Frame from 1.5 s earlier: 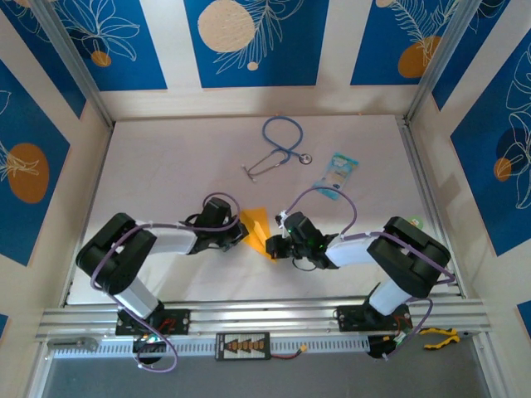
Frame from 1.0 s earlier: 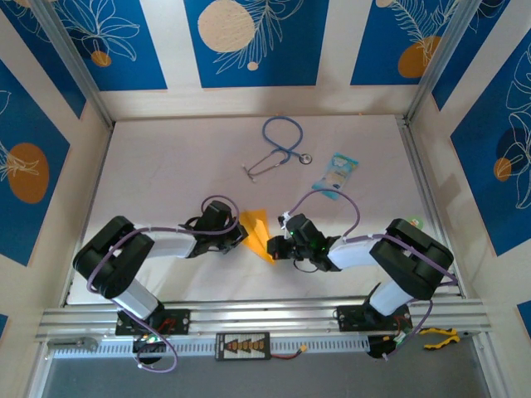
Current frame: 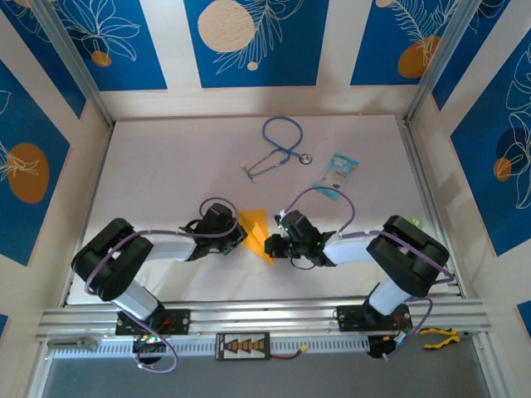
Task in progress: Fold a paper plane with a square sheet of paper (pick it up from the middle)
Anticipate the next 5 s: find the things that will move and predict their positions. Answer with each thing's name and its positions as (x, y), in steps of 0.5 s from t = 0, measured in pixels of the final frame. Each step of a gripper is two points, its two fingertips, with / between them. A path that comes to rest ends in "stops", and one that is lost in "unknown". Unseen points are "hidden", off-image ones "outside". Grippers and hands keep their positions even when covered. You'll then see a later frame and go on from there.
robot's left gripper: (245, 236)/(245, 235) (245, 236)/(245, 236) (243, 236)/(243, 236) (242, 237)/(242, 237) (242, 237)/(242, 237) (241, 239)/(241, 239) (237, 237)/(239, 236) (258, 232)/(258, 232) stops

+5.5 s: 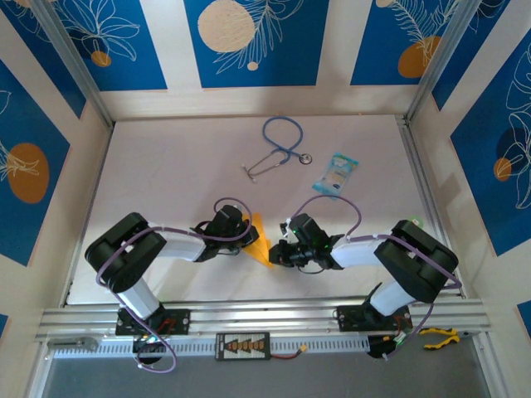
robot's right gripper: (269, 258)/(270, 258) (271, 260)/(272, 261) (273, 266)/(275, 266) (276, 261)/(279, 261) (262, 250)/(262, 250) (267, 261)/(267, 261) (275, 271)/(275, 271) (284, 256)/(285, 256) (276, 251)/(277, 251) (269, 248)/(270, 248) (264, 245)/(264, 246)

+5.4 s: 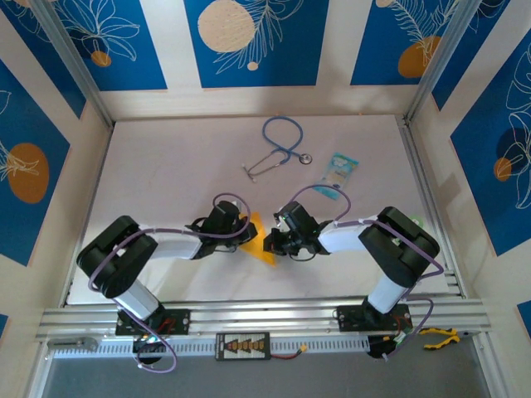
robot's left gripper: (255, 231)/(255, 231) (258, 240)/(258, 240) (249, 232)/(249, 232) (239, 222)/(239, 222) (233, 215)/(233, 215) (232, 204)/(232, 204) (252, 238)/(252, 238) (247, 226)/(247, 226) stops
robot's right gripper: (265, 248)/(265, 248) (265, 248)/(265, 248) (265, 248)/(266, 248) (265, 248)/(266, 249) (265, 249)/(266, 249) (266, 249)/(266, 249) (266, 249)/(266, 249) (266, 249)/(266, 249) (262, 245)/(262, 245) (254, 243)/(254, 243) (274, 263)/(275, 263)

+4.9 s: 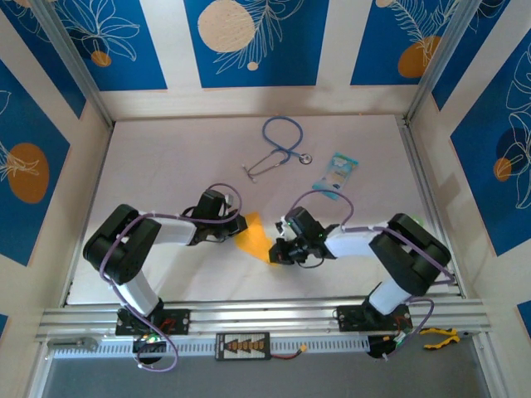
robot's left gripper: (245, 226)/(245, 226) (245, 226)/(245, 226) (245, 226)/(245, 226) (250, 224)/(251, 224) (242, 225)/(242, 225) (228, 212)/(228, 212) (248, 212)/(248, 212) (253, 234)/(253, 234) stops
robot's right gripper: (270, 259)/(271, 259) (279, 259)/(280, 259) (265, 249)/(265, 249) (266, 252)/(267, 252) (267, 252)/(267, 252) (267, 252)/(267, 252) (266, 252)/(267, 252) (272, 250)/(274, 251) (278, 261)/(284, 264) (277, 263)/(282, 265) (272, 256)/(277, 258)

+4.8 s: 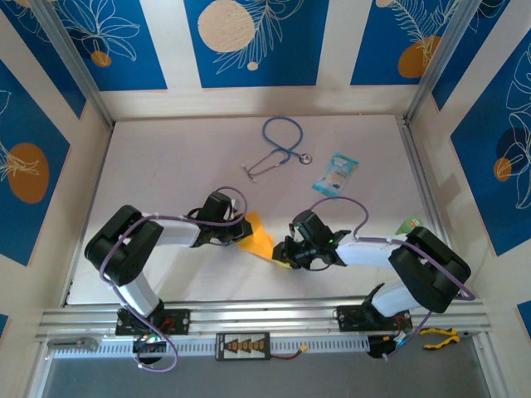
orange folded paper: (254, 236) (255, 235) (257, 233) (272, 219) (295, 193) (289, 202) (277, 217) (269, 227) (269, 227) (267, 231) (270, 235)
robot's left gripper: (251, 232)/(252, 232) (252, 231)/(252, 231) (254, 228)/(254, 228) (246, 213)/(251, 211) (224, 209)/(231, 206) (207, 213)/(216, 209) (203, 214)/(212, 209) (208, 216)/(217, 211) (228, 221)/(233, 219) (241, 223)/(244, 221) (259, 221)/(260, 220)
robot's right gripper: (274, 258)/(279, 260) (272, 253)/(276, 256) (275, 252)/(275, 253) (288, 238)/(288, 238) (316, 219)/(316, 219) (308, 230)/(308, 230) (280, 246)/(282, 245) (274, 241)/(282, 238) (273, 240)/(274, 240) (269, 248)/(271, 248) (266, 253)/(267, 254)

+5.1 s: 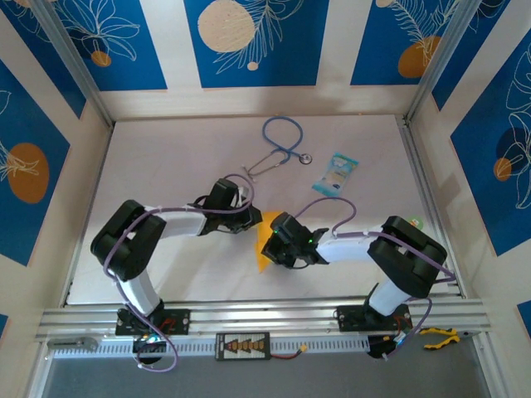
robot's left gripper: (262, 221)/(263, 220) (263, 227)/(263, 227) (265, 228)/(265, 228) (265, 228)/(265, 228) (265, 228)/(265, 228) (265, 228)/(265, 228) (265, 228)/(265, 228) (265, 228)/(265, 228) (265, 228)/(265, 228) (263, 226)/(265, 224) (266, 232)/(266, 232)
robot's right gripper: (266, 253)/(267, 254) (275, 242)/(281, 247) (289, 230)/(296, 236) (290, 238)/(296, 243) (287, 238)/(293, 243) (289, 240)/(295, 244) (286, 236)/(291, 240) (285, 231)/(290, 234) (285, 232)/(287, 234) (289, 232)/(289, 233) (288, 238)/(288, 238)

